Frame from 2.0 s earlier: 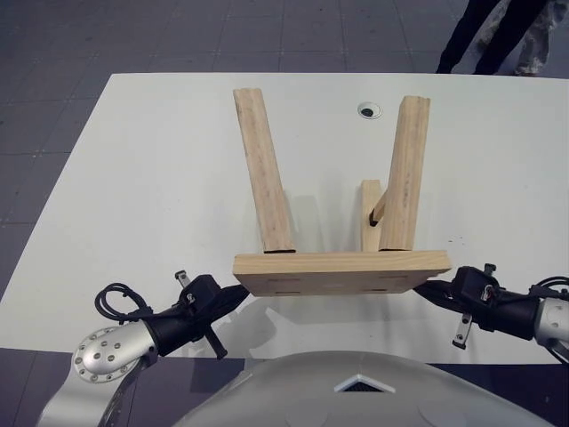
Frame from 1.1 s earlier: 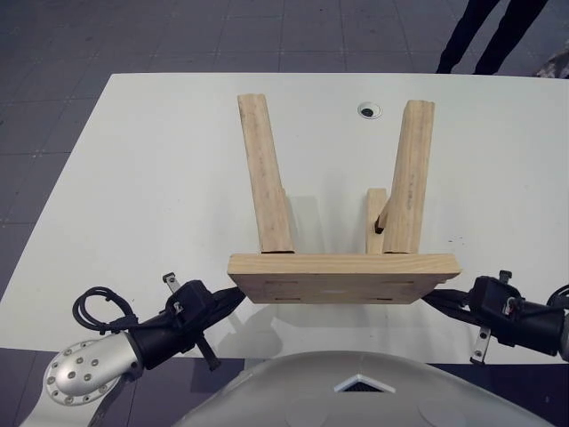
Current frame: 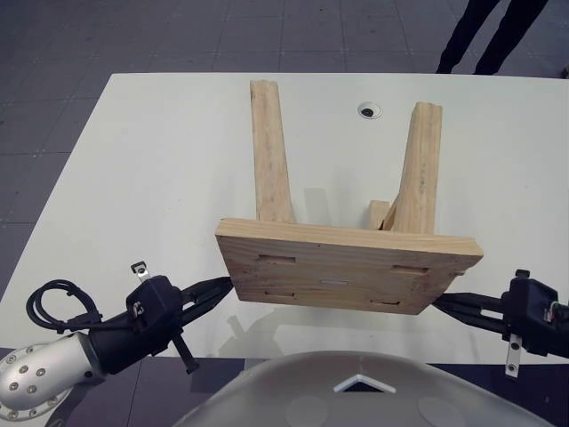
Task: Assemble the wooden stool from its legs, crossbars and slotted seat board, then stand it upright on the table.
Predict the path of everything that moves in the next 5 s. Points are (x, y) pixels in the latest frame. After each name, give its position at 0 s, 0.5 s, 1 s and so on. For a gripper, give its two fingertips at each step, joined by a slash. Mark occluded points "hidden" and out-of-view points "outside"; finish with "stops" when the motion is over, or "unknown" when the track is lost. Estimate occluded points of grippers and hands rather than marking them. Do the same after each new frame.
wooden stool: (343, 225) (327, 219) (333, 222) (334, 231) (336, 240) (333, 225) (333, 213) (328, 229) (319, 234) (325, 241) (328, 243)
left gripper: (231, 278)/(233, 284) (223, 283)/(226, 289) (220, 278)/(221, 285) (214, 287)/(216, 294) (209, 297)/(211, 304) (206, 278)/(208, 285) (204, 259)/(206, 268) (190, 250)/(190, 259) (212, 272)/(213, 279) (209, 270)/(211, 276) (168, 190)/(172, 196)
right gripper: (431, 302)/(433, 295) (441, 282)/(443, 275) (445, 286)/(447, 278) (456, 293)/(458, 285) (467, 300)/(469, 292) (468, 274)/(470, 265) (469, 260)/(471, 251) (476, 259)/(477, 251) (460, 263)/(461, 255) (456, 254)/(457, 246) (475, 181)/(478, 175)

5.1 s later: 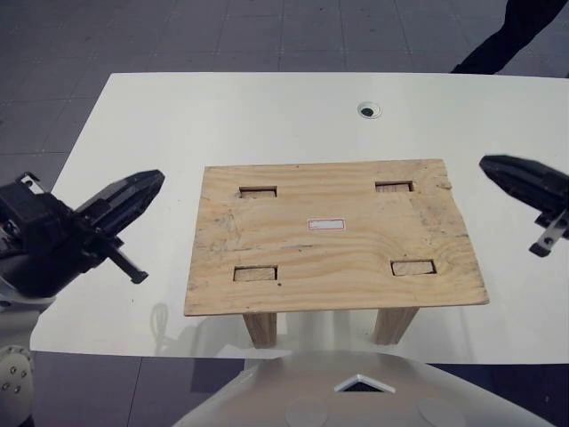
wooden stool: (328, 243) (338, 246) (338, 262) (338, 263) (339, 270) (349, 249) (357, 192) (351, 184) (348, 187) stops
left gripper: (159, 172)/(164, 177) (201, 81)/(207, 86) (198, 28)/(206, 36) (151, 0)/(162, 0) (164, 0)/(175, 0) (182, 4)/(190, 9) (189, 20)/(196, 23) (189, 35)/(195, 39) (167, 30)/(174, 33) (177, 85)/(183, 87) (187, 137)/(195, 138)
right gripper: (479, 164)/(484, 157) (425, 68)/(430, 61) (356, 109)/(360, 100) (349, 58)/(357, 44) (354, 158)/(358, 149) (362, 116)/(366, 109) (389, 55)/(394, 49) (397, 40)/(403, 34) (416, 45)/(423, 41) (443, 108)/(449, 106) (460, 162)/(469, 162)

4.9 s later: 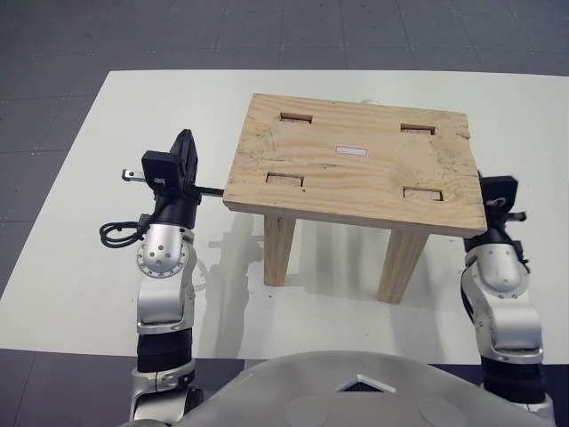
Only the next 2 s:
left gripper: (185, 130)/(189, 130) (194, 165)/(218, 168) (189, 183)/(218, 187) (191, 178)/(226, 187) (194, 169)/(237, 183)
right gripper: (465, 157)/(469, 157) (438, 180)/(466, 180) (433, 183)/(467, 182) (431, 185)/(472, 183) (429, 189)/(477, 185)

